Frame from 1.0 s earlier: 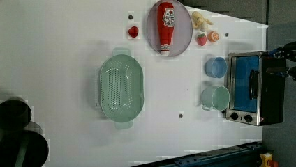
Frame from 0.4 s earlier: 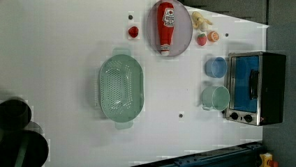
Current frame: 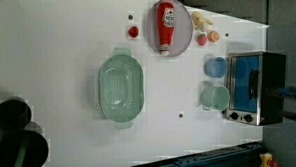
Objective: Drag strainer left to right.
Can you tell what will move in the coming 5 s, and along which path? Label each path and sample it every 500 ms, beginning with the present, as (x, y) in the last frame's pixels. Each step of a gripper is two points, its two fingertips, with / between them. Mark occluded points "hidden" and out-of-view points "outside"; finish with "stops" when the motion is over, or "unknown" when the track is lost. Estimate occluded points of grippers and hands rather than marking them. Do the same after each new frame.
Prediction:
green oval strainer: (122, 88) (122, 88) (122, 88) (122, 88) (122, 88) (130, 87) (137, 86) (148, 89) (157, 93) (170, 93) (186, 89)
robot gripper: (265, 91)/(277, 113) (167, 92)/(184, 111) (131, 91)/(144, 114) (120, 82)/(126, 105) (123, 83)/(128, 104) (134, 78)/(138, 100) (144, 74)/(147, 95) (151, 82)/(153, 103) (157, 84)/(160, 104) (170, 84)/(173, 103) (186, 82)/(188, 99)

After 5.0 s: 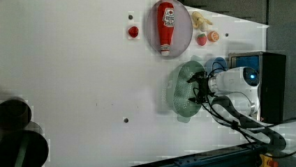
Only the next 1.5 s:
green oval strainer: (187, 89) (196, 92) stops
robot gripper: (187, 82)/(189, 99) (196, 83)/(199, 101) (198, 82)/(202, 100) (219, 81)/(226, 102)

